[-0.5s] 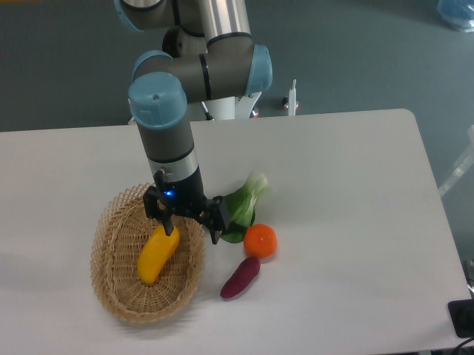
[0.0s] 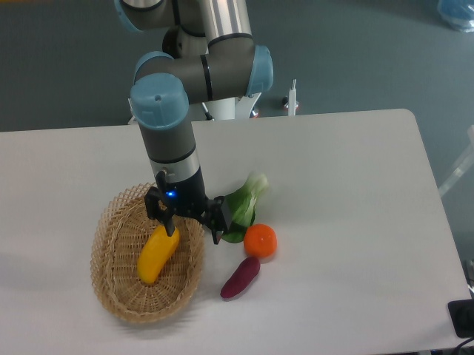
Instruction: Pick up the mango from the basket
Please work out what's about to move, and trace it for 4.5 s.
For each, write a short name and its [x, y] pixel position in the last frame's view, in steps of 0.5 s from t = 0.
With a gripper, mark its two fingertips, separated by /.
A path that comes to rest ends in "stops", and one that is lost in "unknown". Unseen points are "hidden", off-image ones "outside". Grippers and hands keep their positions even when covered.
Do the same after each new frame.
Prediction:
yellow mango: [158, 254] [158, 254] [158, 254] [158, 254] [157, 256] [156, 257] [176, 254] [229, 245] [308, 220] [339, 209]
gripper: [215, 241]/[173, 234] [215, 238]/[172, 233] [197, 233]/[156, 227] [178, 244]/[141, 235] [176, 250]/[144, 242] [170, 249]/[150, 244] [177, 248]/[156, 243] [238, 239]/[214, 235] [323, 212]/[298, 208] [355, 202]/[330, 197]

